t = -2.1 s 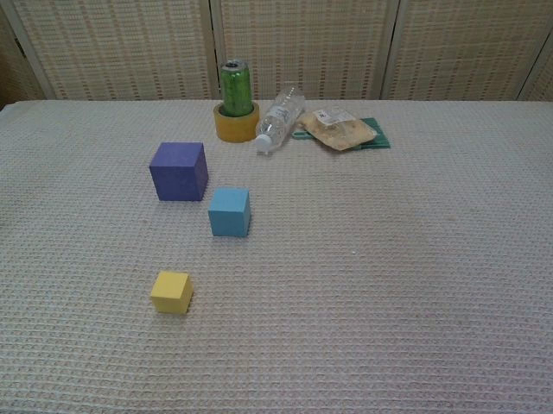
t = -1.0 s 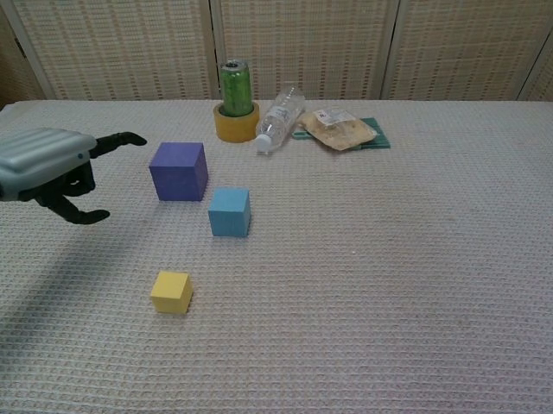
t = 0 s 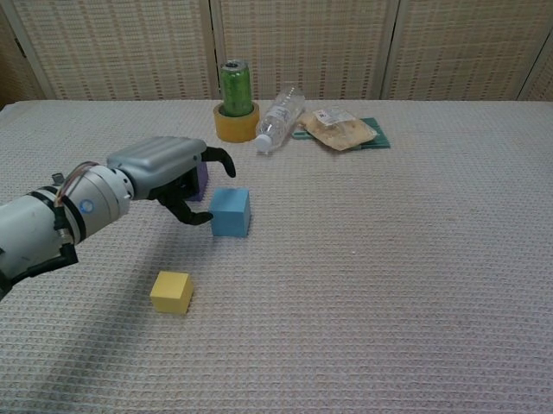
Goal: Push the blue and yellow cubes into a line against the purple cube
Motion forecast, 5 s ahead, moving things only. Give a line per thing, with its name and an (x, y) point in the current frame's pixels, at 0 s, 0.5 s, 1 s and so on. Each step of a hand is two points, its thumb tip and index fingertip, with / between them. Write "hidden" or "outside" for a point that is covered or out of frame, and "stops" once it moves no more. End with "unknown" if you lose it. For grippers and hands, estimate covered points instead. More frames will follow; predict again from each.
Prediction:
light blue cube: (230, 211) (230, 211) (231, 210) (200, 204) (167, 204) (168, 204) (175, 206) stops
left robot hand: (212, 216)/(233, 176) (216, 223)/(236, 186) (221, 219)/(236, 187) (190, 213)/(206, 180) (156, 212)/(172, 180) (158, 214)/(174, 182) (163, 215)/(181, 183) (161, 222)/(184, 185) (156, 238)/(186, 208) (156, 242)/(187, 218) (152, 239)/(182, 216)

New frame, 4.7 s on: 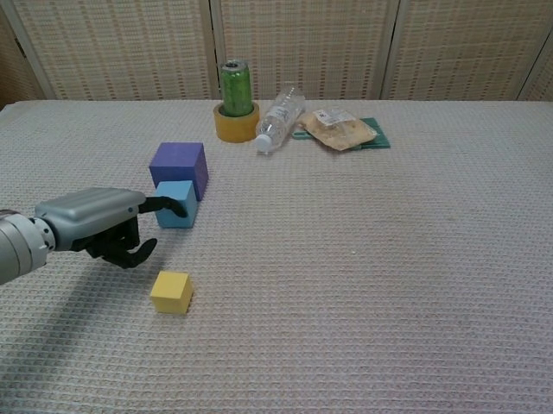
small yellow cube: (172, 292) (172, 292) (172, 292) (172, 292) (172, 292) (172, 292) (170, 290) (160, 269) (150, 233) (161, 232) (165, 232)
left robot hand: (155, 240)/(185, 216) (151, 238)/(180, 217) (149, 239)/(178, 216) (147, 254)/(177, 218) (142, 283)/(175, 235) (151, 303)/(181, 262) (162, 306)/(184, 275) (155, 281)/(174, 254) (145, 244)/(162, 219) (157, 241)/(173, 218) (160, 241)/(177, 218)

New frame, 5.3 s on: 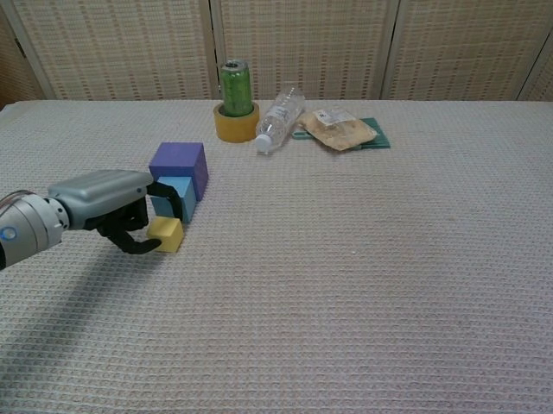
small yellow cube: (165, 234) (165, 234) (165, 233) (165, 234) (166, 233) (167, 232) (169, 229) (169, 223) stops
left robot hand: (160, 241)/(179, 220) (152, 252)/(176, 225) (143, 276)/(172, 242) (132, 283)/(160, 250) (128, 286)/(156, 253) (132, 289)/(163, 252) (136, 293)/(170, 249) (138, 287)/(171, 241) (138, 284)/(170, 240) (108, 277)/(143, 225) (0, 250)/(33, 181)

